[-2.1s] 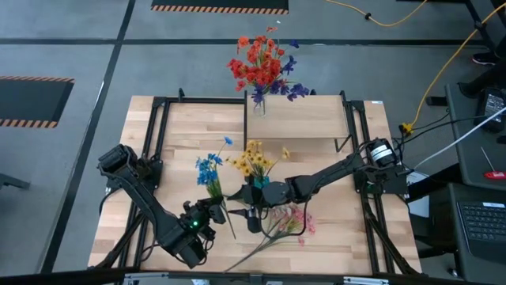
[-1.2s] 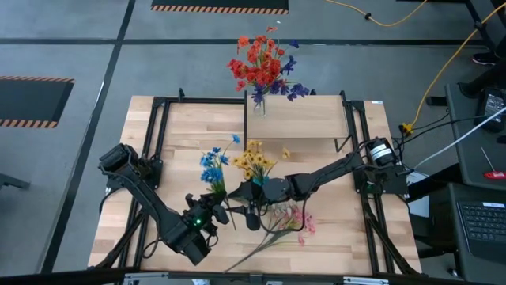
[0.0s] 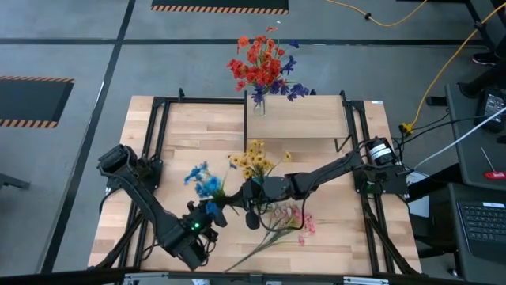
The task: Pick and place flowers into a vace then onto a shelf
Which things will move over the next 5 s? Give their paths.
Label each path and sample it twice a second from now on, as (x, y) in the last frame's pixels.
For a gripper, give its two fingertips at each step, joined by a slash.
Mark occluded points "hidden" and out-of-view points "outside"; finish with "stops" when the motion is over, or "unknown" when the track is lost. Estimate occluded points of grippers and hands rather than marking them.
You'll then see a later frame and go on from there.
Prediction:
blue flower stem: (211, 188) (212, 185) (213, 194) (214, 202) (219, 205) (227, 198) (240, 197) (258, 190) (268, 185) (268, 181) (263, 176)
robot's left gripper: (227, 198)/(224, 198) (221, 217)/(218, 217) (201, 216)/(201, 217) (198, 221)/(198, 221) (206, 240)/(206, 240) (210, 219)/(210, 219) (210, 218)/(210, 218) (211, 216)/(211, 216) (217, 205)/(217, 205) (221, 200)/(221, 200) (221, 200)/(221, 200)
robot's right gripper: (225, 202)/(225, 202) (224, 198)/(224, 197) (221, 204)/(221, 204) (226, 213)/(226, 212) (236, 210)/(236, 209) (241, 200)/(241, 199) (243, 204)/(243, 204) (261, 191)/(261, 191) (262, 182)/(262, 182) (264, 182)/(264, 181) (260, 176)/(260, 176)

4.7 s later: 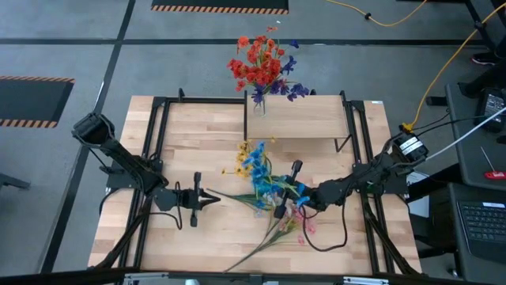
blue flower stem: (266, 179) (262, 174) (260, 177) (258, 179) (257, 183) (259, 187) (259, 187) (259, 187) (257, 185) (255, 180) (256, 180)
robot's right gripper: (263, 179)/(263, 178) (260, 176)/(260, 176) (256, 180)/(256, 180) (254, 182)/(255, 181) (254, 185)/(256, 181) (256, 190)/(259, 181) (258, 190)/(261, 180) (257, 189)/(261, 179) stops

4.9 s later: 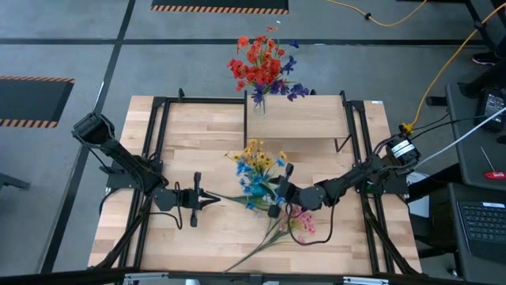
white flower stem: (254, 201) (254, 201) (254, 201) (254, 201) (254, 201) (254, 201) (254, 201) (251, 202) (244, 203) (238, 209) (233, 219)
robot's left gripper: (221, 200)/(221, 200) (221, 200)/(221, 200) (220, 206)/(220, 206) (231, 215)/(231, 215) (237, 207)/(236, 210) (241, 199)/(240, 209) (243, 196)/(241, 205) (241, 197)/(241, 204) (226, 204)/(226, 205) (205, 200)/(205, 200) (202, 212)/(202, 212)
robot's right gripper: (258, 184)/(259, 179) (260, 190)/(264, 179) (264, 203)/(268, 192) (267, 200)/(267, 199) stops

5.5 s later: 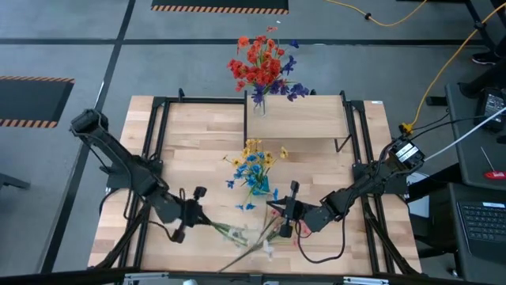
white flower stem: (240, 236) (249, 222) (252, 221) (255, 220) (252, 219) (249, 222) (247, 228) (244, 236) (247, 246) (257, 233) (260, 230)
robot's left gripper: (211, 223)/(211, 223) (226, 217)/(226, 217) (237, 221)/(237, 221) (241, 212)/(241, 212) (238, 215)/(237, 215) (240, 210)/(239, 210) (237, 218)/(236, 218) (233, 223)/(233, 223) (237, 230)/(237, 230) (243, 220)/(243, 220) (245, 217)/(245, 217)
robot's right gripper: (267, 203)/(267, 202) (264, 207)/(264, 206) (262, 210)/(262, 210) (258, 215)/(258, 213) (254, 223)/(254, 215) (249, 216)/(249, 208) (247, 216)/(247, 208) (249, 224)/(249, 215) (247, 226)/(248, 217) stops

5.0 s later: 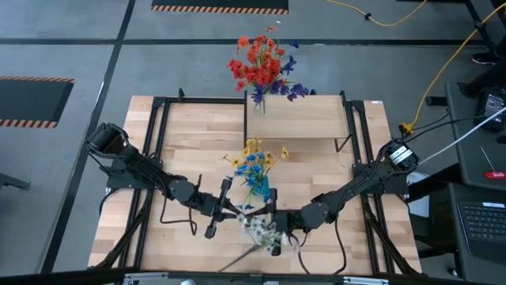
white flower stem: (260, 230) (260, 229) (262, 223) (263, 225) (273, 226) (276, 215) (276, 201) (276, 187) (275, 183) (269, 183) (263, 182)
robot's left gripper: (245, 217)/(245, 217) (246, 216)/(246, 216) (243, 221)/(242, 224) (231, 233)/(225, 242) (225, 223)/(224, 227) (224, 221)/(224, 221) stops
robot's right gripper: (245, 225)/(245, 216) (245, 223)/(245, 217) (245, 220)/(245, 220) (246, 223)/(246, 223) (259, 219)/(259, 219) (274, 198)/(274, 198) (270, 179)/(270, 179) (269, 177)/(269, 177) (269, 178)/(269, 178) (264, 181)/(264, 181) (259, 182)/(259, 182)

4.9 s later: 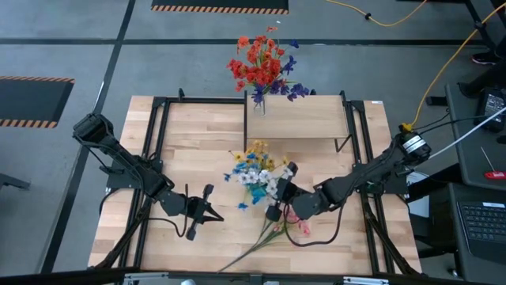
white flower stem: (264, 181) (258, 186) (252, 192) stops
robot's left gripper: (224, 220)/(224, 220) (224, 220)/(224, 220) (224, 220)/(224, 220) (224, 220)/(224, 220) (224, 220)/(224, 220) (224, 220)/(224, 220) (224, 220)/(224, 220) (229, 216)/(229, 217) (232, 231)/(232, 231) (239, 238)/(239, 239) (237, 238)/(238, 246)
robot's right gripper: (260, 181)/(260, 181) (257, 184)/(257, 184) (254, 190)/(255, 186) (254, 198)/(258, 186) (259, 197)/(263, 185) (267, 199)/(271, 187) (278, 207)/(282, 196) (281, 212)/(285, 201) (280, 209)/(284, 197) (281, 211)/(285, 199) (282, 214)/(286, 202)

